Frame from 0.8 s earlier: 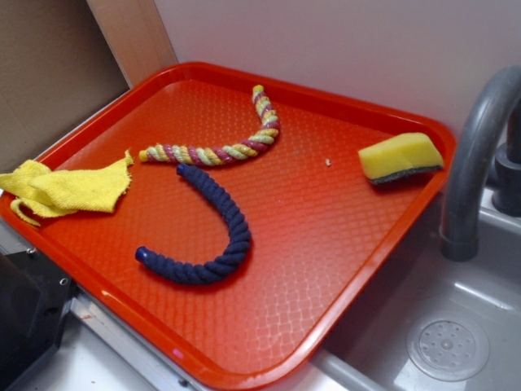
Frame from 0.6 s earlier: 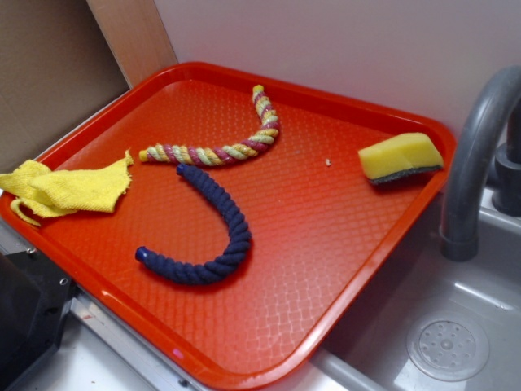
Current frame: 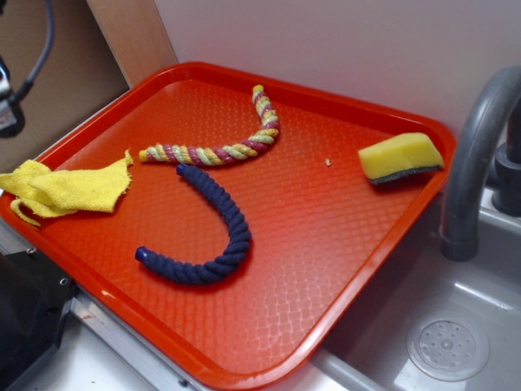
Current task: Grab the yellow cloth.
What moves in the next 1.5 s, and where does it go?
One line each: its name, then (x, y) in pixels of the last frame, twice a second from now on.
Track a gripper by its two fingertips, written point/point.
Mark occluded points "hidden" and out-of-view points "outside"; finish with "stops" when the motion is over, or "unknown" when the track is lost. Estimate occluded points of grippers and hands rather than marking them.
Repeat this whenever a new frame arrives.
robot's right gripper: outside/(14, 110) (15, 150)/(20, 181) (34, 180)/(39, 211) (33, 188)/(37, 204)

